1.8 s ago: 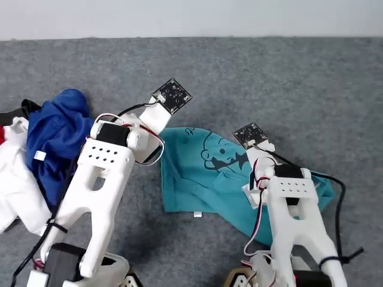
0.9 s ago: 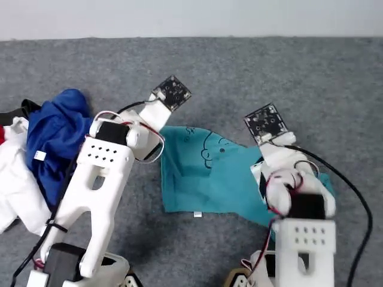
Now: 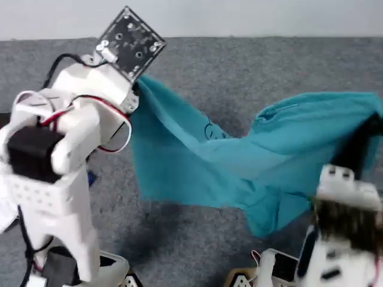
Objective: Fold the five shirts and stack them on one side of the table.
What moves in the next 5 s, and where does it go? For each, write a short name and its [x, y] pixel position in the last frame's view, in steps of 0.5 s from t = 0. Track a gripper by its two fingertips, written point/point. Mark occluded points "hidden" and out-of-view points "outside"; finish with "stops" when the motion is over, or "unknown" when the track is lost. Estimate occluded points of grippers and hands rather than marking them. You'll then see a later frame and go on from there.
teal printed T-shirt: [254, 152] [251, 182] [251, 185] [254, 177] [257, 169] [202, 179] [191, 185] [191, 185] [191, 185] [193, 175] [205, 141]
left gripper: [136, 88]/[132, 84] [80, 108]/[75, 96] [89, 87]/[83, 76] [104, 85]/[99, 76] [120, 82]/[115, 76] [136, 76]/[131, 72] [120, 98]/[116, 95] [101, 109]/[98, 106] [101, 109]/[98, 106] [101, 109]/[98, 106] [102, 88]/[98, 84]
right gripper: [374, 115]/[381, 112] [382, 188]/[382, 185] [382, 161]/[382, 161] outside outside [366, 57]/[382, 51] [246, 109]/[266, 99] [189, 136]/[205, 128] [191, 134]/[200, 129] [206, 106]/[211, 103] [255, 46]/[261, 43]

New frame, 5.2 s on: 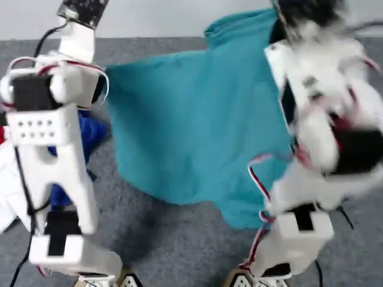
teal printed T-shirt: [212, 123] [222, 140] [224, 165] [223, 156] [222, 139] [218, 129] [211, 137] [208, 155] [207, 162] stops
left gripper: [102, 74]/[98, 70] [68, 86]/[63, 80] [42, 110]/[34, 101] [58, 100]/[51, 93] [84, 83]/[79, 77] [107, 71]/[102, 67] [120, 82]/[116, 78] [122, 115]/[119, 112] [119, 141]/[116, 138] [118, 153]/[114, 150] [117, 166]/[113, 163]
right gripper: [281, 18]/[288, 14] [333, 77]/[345, 73] [375, 118]/[378, 115] [364, 87]/[367, 84] [340, 38]/[346, 36] [311, 11]/[318, 9] [284, 38]/[290, 36] [277, 101]/[282, 98] [274, 149]/[278, 146] [270, 177]/[274, 174] [266, 205]/[270, 202]

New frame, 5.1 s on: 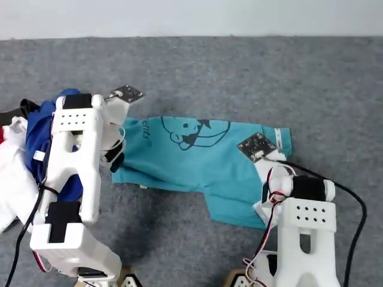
left gripper: [117, 169]/[113, 166] [117, 162]/[104, 150] [122, 161]/[105, 144] [132, 167]/[114, 149] [134, 168]/[117, 150] [130, 173]/[113, 155] [124, 179]/[108, 161] [119, 185]/[103, 167] stops
right gripper: [265, 210]/[269, 207] [282, 197]/[295, 197] [282, 179]/[301, 179] [275, 170]/[292, 167] [271, 169]/[288, 164] [265, 182]/[279, 173] [262, 206]/[270, 193] [259, 226]/[263, 208] [257, 229]/[261, 211] [256, 229]/[258, 220] [259, 210]/[261, 206]

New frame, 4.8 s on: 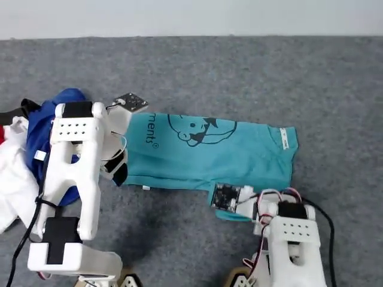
teal printed T-shirt: [212, 160] [209, 156] [204, 152] [203, 150] [206, 154] stops
left gripper: [119, 185]/[103, 167] [119, 185]/[103, 167] [121, 185]/[105, 167] [130, 187]/[114, 168] [132, 187]/[116, 168] [132, 187]/[117, 168] [132, 190]/[117, 171] [132, 194]/[118, 174] [132, 197]/[118, 177] stops
right gripper: [258, 221]/[260, 216] [260, 194]/[264, 187] [263, 169]/[273, 150] [262, 161]/[282, 129] [263, 154]/[295, 120] [248, 194]/[274, 168] [238, 194]/[262, 165] [231, 180]/[256, 145] [226, 171]/[251, 132] [228, 177]/[251, 142] [227, 175]/[254, 142]

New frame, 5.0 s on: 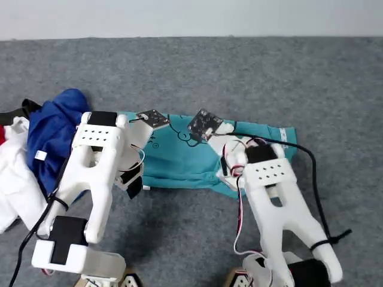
teal printed T-shirt: [206, 155] [206, 154] [206, 155] [206, 155] [206, 154] [205, 153] [202, 150] stops
left gripper: [132, 198]/[118, 178] [132, 198]/[118, 178] [133, 194]/[118, 175] [132, 197]/[118, 177] [133, 192]/[117, 172] [129, 178]/[113, 159] [128, 175]/[111, 155] [128, 175]/[111, 156] [129, 177]/[112, 157] stops
right gripper: [227, 175]/[254, 142] [210, 174]/[234, 138] [212, 164]/[237, 130] [224, 198]/[241, 165] [235, 199]/[247, 174] [237, 187]/[243, 174] [233, 172]/[237, 164] [216, 169]/[221, 159] [213, 166]/[226, 146] [210, 163]/[231, 133] [214, 161]/[240, 127]

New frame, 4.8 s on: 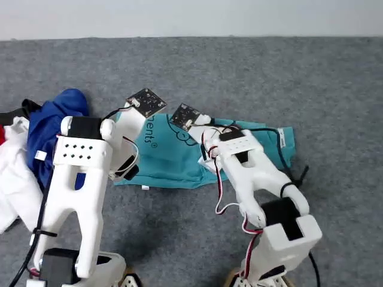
teal printed T-shirt: [199, 150] [199, 150] [199, 150] [199, 150] [202, 151] [206, 150] [221, 150] [235, 149] [245, 147] [251, 147] [252, 148]
left gripper: [129, 179]/[113, 160] [129, 173]/[109, 159] [128, 167]/[105, 158] [127, 161]/[101, 157] [131, 160]/[123, 158] [144, 152]/[140, 150] [200, 147]/[196, 144] [243, 148]/[239, 144] [273, 155]/[270, 151] [286, 157]/[283, 154] [306, 146]/[296, 134]
right gripper: [209, 161]/[234, 126] [222, 161]/[248, 128] [236, 160]/[262, 130] [250, 159]/[276, 133] [250, 159]/[276, 133] [261, 158]/[288, 134] [315, 158]/[347, 146] [332, 166]/[367, 159] [340, 170]/[375, 165] [349, 173]/[381, 170] [353, 173]/[382, 172]

